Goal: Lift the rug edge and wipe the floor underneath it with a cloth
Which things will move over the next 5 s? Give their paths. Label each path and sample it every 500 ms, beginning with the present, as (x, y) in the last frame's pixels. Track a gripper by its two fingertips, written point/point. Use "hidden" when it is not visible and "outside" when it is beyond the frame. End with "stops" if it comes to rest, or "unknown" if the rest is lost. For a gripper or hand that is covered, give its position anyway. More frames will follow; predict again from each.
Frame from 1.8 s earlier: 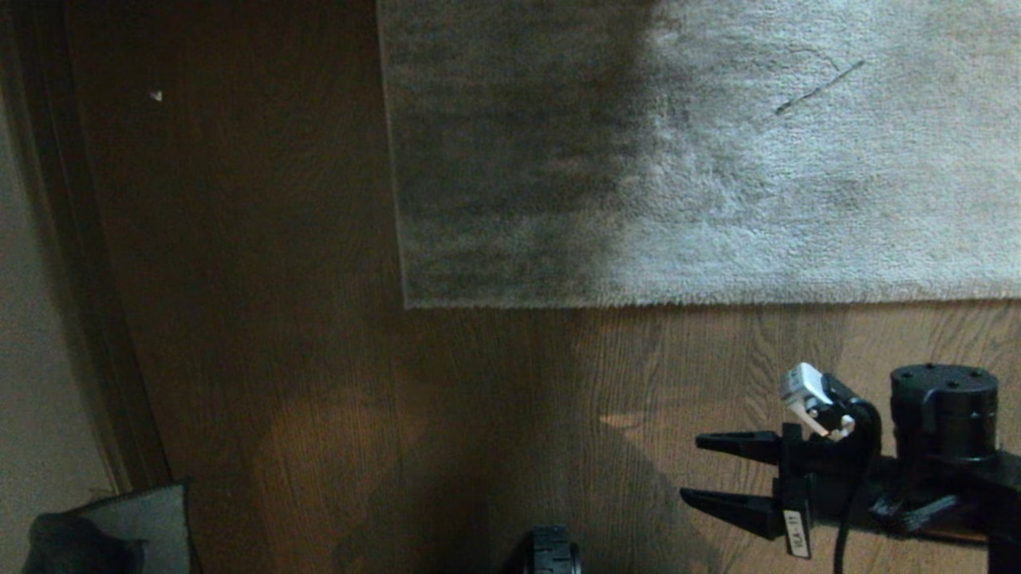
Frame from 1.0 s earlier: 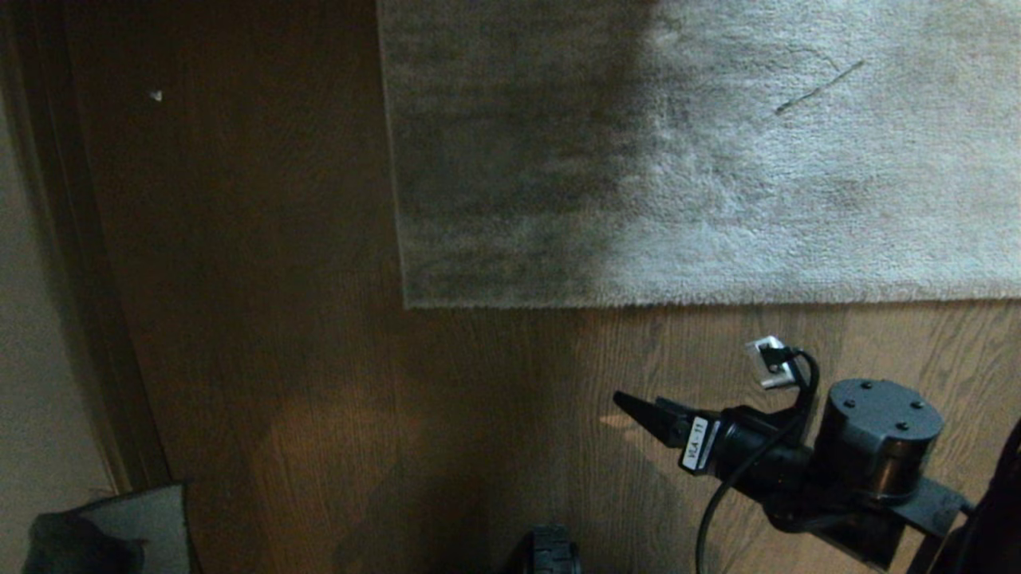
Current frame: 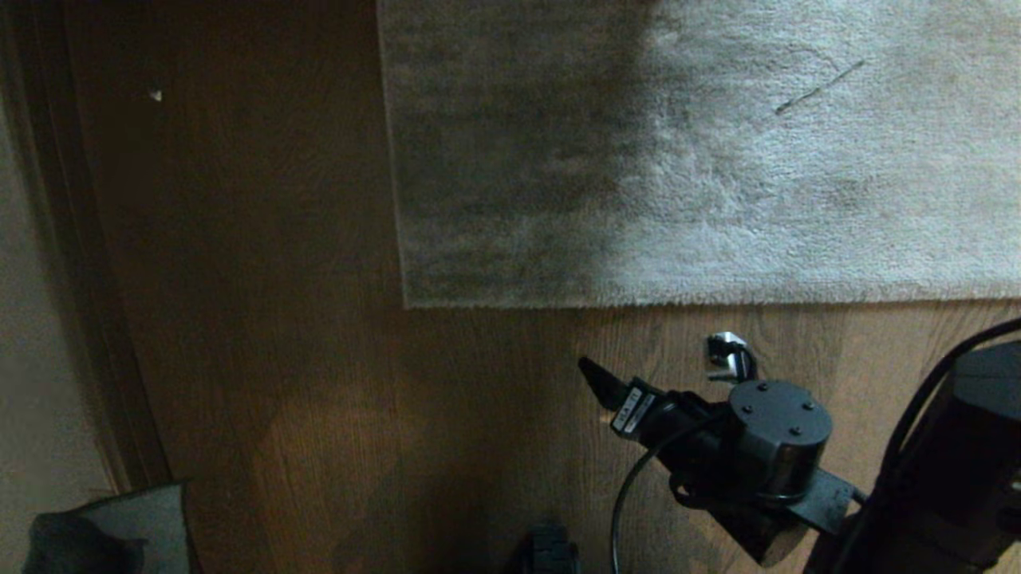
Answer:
robot's right gripper: (562, 362)/(616, 382) (549, 338)/(603, 357) (533, 333)/(587, 352) (521, 319)/(574, 338) (509, 310)/(563, 327) (501, 313)/(555, 328) (496, 310)/(550, 326) (495, 301)/(548, 317) (495, 283)/(549, 301) (502, 261)/(557, 281) (508, 272)/(565, 289)

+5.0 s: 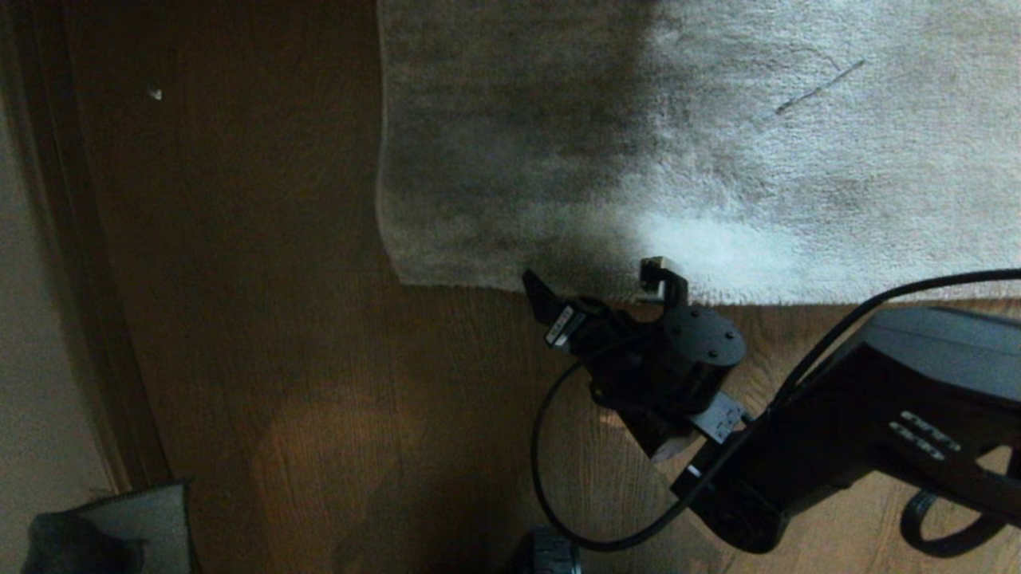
robot's right gripper: (508, 272)/(565, 289) (514, 280)/(572, 295) (529, 276)/(585, 293) (519, 264)/(572, 285) (492, 247)/(544, 270) (442, 254)/(503, 275) (442, 265)/(499, 283) (485, 266)/(503, 273) (494, 269)/(501, 272) (494, 274)/(511, 280) (482, 268)/(522, 284)

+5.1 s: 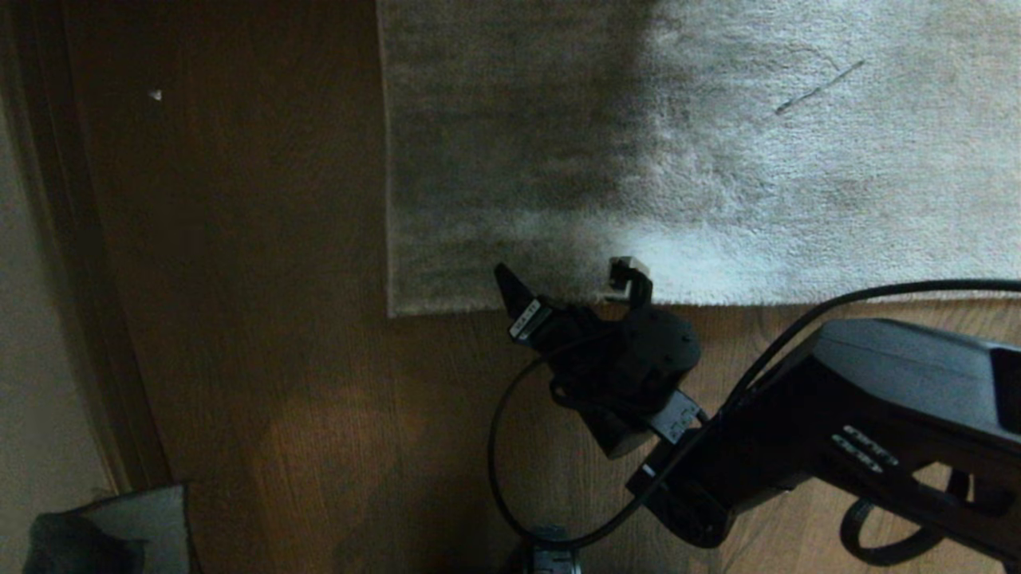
grey pile rug: (702, 151) (702, 151) (703, 151) (704, 151) (704, 151) (704, 151) (704, 151) (704, 150) (705, 147) (706, 144) (726, 132)
robot's right gripper: (479, 267)/(522, 284) (475, 270)/(525, 289) (471, 272)/(524, 292) (470, 277)/(523, 296) (469, 280)/(523, 299) (470, 280)/(524, 299) (470, 279)/(524, 298) (474, 262)/(528, 284) (488, 228)/(542, 257) (517, 208)/(568, 244) (570, 153)/(602, 210)

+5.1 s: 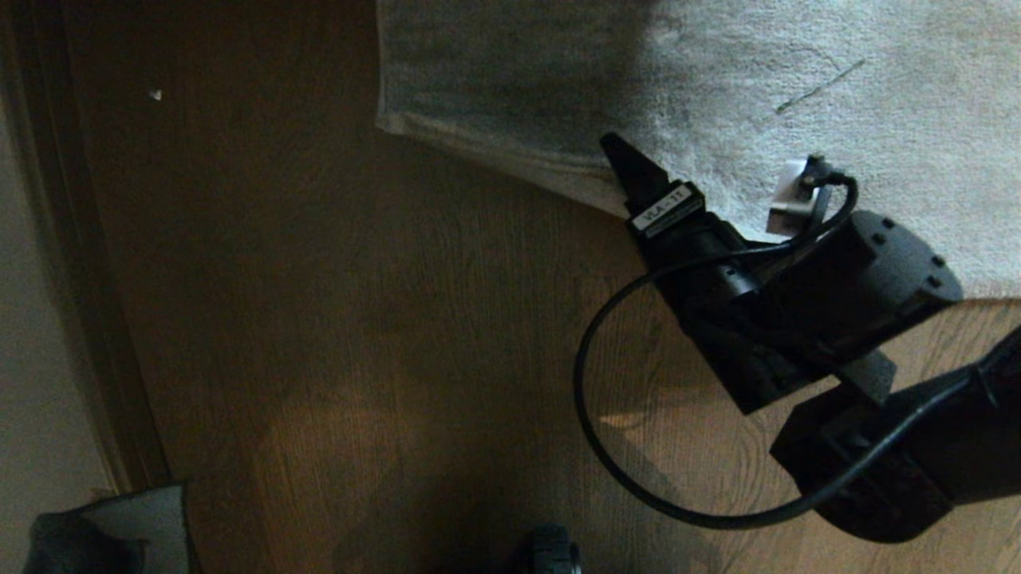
grey pile rug: (732, 129) (737, 126) (741, 124) (743, 123) (737, 127) (715, 144) (705, 151) stops
robot's right gripper: (582, 142)/(611, 203) (615, 100)/(635, 174) (634, 93)/(646, 173) (650, 75)/(655, 163) (657, 67)/(659, 157) (667, 57)/(666, 151) (664, 77)/(660, 168) (605, 162)/(622, 229) (497, 252)/(536, 301) (466, 356)/(519, 382) (471, 405)/(529, 421)

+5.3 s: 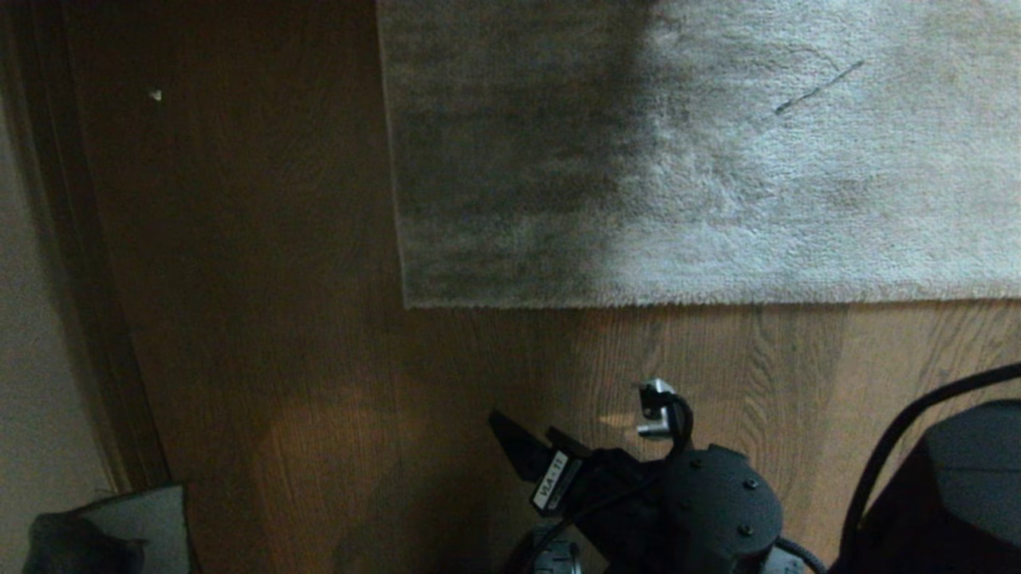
robot's right gripper: (474, 417)/(535, 431) (494, 404)/(555, 417) (512, 354)/(569, 371) (511, 318)/(566, 338) (503, 300)/(558, 321) (496, 295)/(551, 315) (497, 290)/(551, 310) (499, 279)/(551, 302) (501, 263)/(554, 287) (510, 247)/(563, 274) (523, 251)/(579, 279)

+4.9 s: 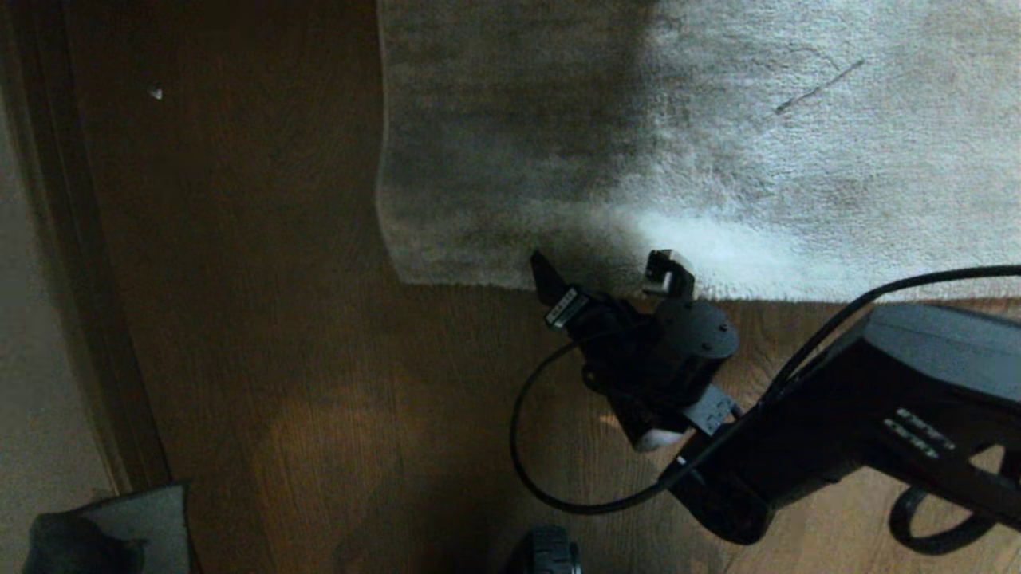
grey pile rug: (705, 147) (703, 150) (702, 151) (702, 148) (700, 149) (700, 150) (702, 147) (704, 145) (711, 140) (738, 127) (758, 121)
robot's right gripper: (519, 252)/(574, 278) (537, 256)/(593, 283) (529, 238)/(580, 270) (507, 210)/(557, 245) (477, 209)/(527, 248) (486, 225)/(518, 254) (501, 239)/(506, 244) (506, 238)/(511, 243) (547, 193)/(551, 200) (615, 126)/(616, 136) (671, 103)/(670, 115)

